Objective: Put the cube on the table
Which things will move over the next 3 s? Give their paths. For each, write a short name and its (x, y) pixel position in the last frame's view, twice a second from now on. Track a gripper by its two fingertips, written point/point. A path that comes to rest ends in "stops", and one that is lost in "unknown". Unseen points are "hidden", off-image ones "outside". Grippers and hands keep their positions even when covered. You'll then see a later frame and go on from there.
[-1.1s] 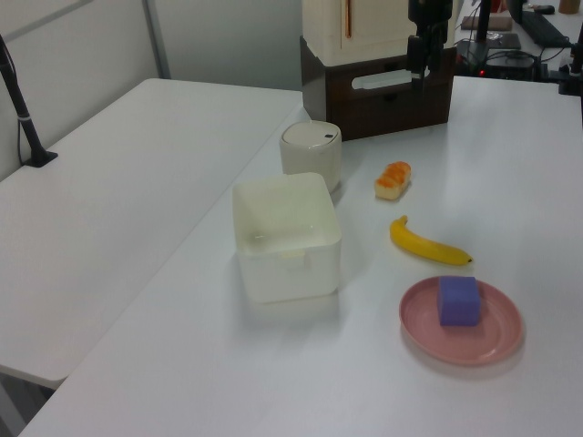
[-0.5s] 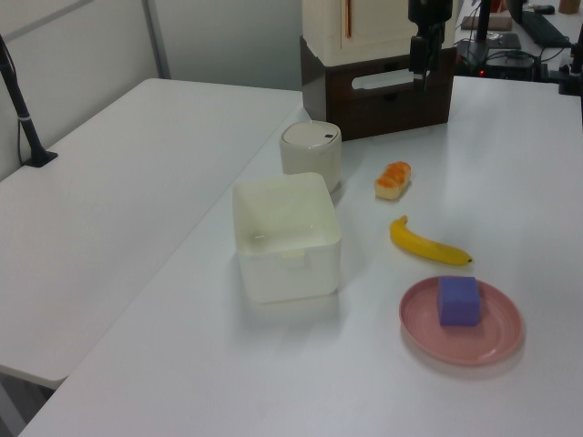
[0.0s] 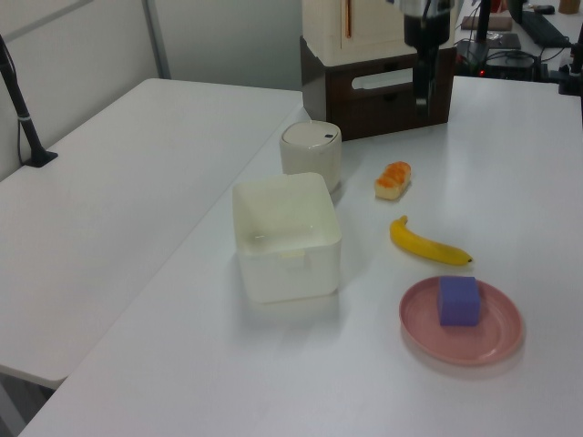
purple cube: (458, 300) (458, 300) (458, 300) (452, 286) (435, 233) (423, 195) (424, 203)
gripper: (429, 95)/(423, 116) (448, 179)/(455, 204) (461, 257)/(475, 288) (454, 289)/(461, 310) (428, 213)/(430, 229) (426, 151)/(426, 165) (423, 100)/(416, 120)

